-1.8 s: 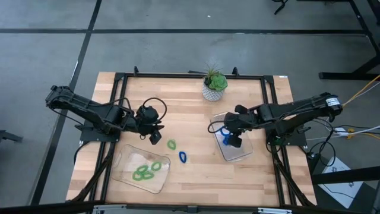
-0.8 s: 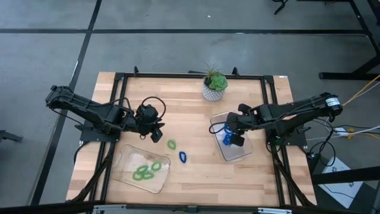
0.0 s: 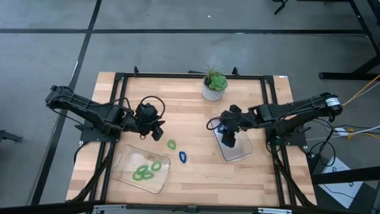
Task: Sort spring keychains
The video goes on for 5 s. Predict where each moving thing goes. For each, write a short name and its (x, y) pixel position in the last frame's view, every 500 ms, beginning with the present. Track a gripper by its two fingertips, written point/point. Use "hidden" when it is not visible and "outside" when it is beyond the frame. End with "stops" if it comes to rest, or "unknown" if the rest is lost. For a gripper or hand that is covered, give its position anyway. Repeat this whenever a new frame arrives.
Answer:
blue spring keychain: (183, 157) (183, 157) (183, 157) (183, 157) (183, 157) (183, 157) (183, 157) (183, 157) (183, 155) (183, 151) (183, 146)
robot's left gripper: (162, 118)/(165, 121) (162, 118)/(165, 122) (162, 118)/(165, 121) (162, 118)/(165, 122) (162, 118)/(165, 122) (150, 120)/(153, 123) (148, 112)/(152, 115) stops
robot's right gripper: (219, 132)/(221, 125) (203, 129)/(204, 122) (197, 125)/(199, 117) (186, 134)/(187, 127) (182, 144)/(182, 137) (182, 147)/(182, 140) (181, 155)/(180, 148) (182, 156)/(182, 149) (183, 152)/(183, 150) (184, 150)/(184, 150) (183, 144)/(183, 144)

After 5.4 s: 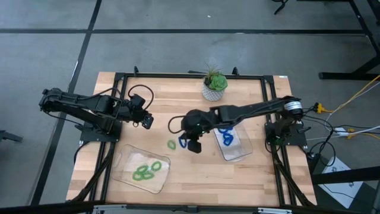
blue spring keychain: (183, 142) (183, 127) (193, 128) (207, 129) (220, 127) (226, 129) (228, 135) (227, 136) (227, 136) (227, 136) hidden
robot's left gripper: (148, 112)/(152, 114) (148, 111)/(152, 113) (148, 109)/(152, 112) (148, 110)/(152, 112) (148, 110)/(152, 113) (149, 111)/(153, 114) (151, 112)/(154, 114) (151, 112)/(155, 114) (153, 112)/(157, 114) (153, 112)/(157, 114) (162, 112)/(165, 115)
robot's right gripper: (182, 139)/(182, 138) (182, 123)/(183, 123) (186, 122)/(186, 122) (205, 125)/(205, 125) (220, 121)/(221, 121) (227, 120)/(227, 120) (236, 127)/(236, 127) (232, 131)/(233, 130) (230, 133)/(232, 129) (231, 139)/(234, 132) (215, 131)/(217, 125)

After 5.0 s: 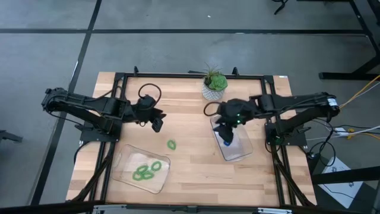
green spring keychain: (172, 144) (172, 144) hidden hidden (172, 144) (171, 143) (171, 131) (167, 117) (158, 133) (148, 156) (141, 172)
robot's left gripper: (162, 112)/(165, 115) (173, 126)/(175, 129) (173, 135)/(175, 139) (171, 140)/(172, 144) (170, 140)/(171, 143) (171, 140)/(171, 141) (170, 129)/(170, 129) (166, 115)/(166, 115) (164, 127)/(164, 128) (150, 159)/(150, 159) (140, 174)/(140, 174)
robot's right gripper: (215, 131)/(217, 125) (200, 124)/(200, 116) stops

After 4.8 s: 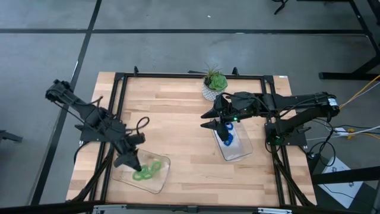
robot's left gripper: (142, 169)/(141, 170) (138, 176)/(138, 176) (138, 165)/(138, 166) (137, 161)/(139, 167) (138, 162)/(141, 169) (162, 154)/(164, 160) (169, 141)/(170, 148) (176, 134)/(178, 141) (180, 125)/(181, 132) (168, 124)/(167, 130) (154, 120)/(152, 126)
robot's right gripper: (201, 125)/(201, 118) (201, 125)/(201, 117) (201, 125)/(201, 118) (201, 125)/(201, 118) (201, 125)/(201, 118) (221, 117)/(222, 108) (238, 121)/(237, 113) (245, 123)/(243, 116) (238, 126)/(238, 119) stops

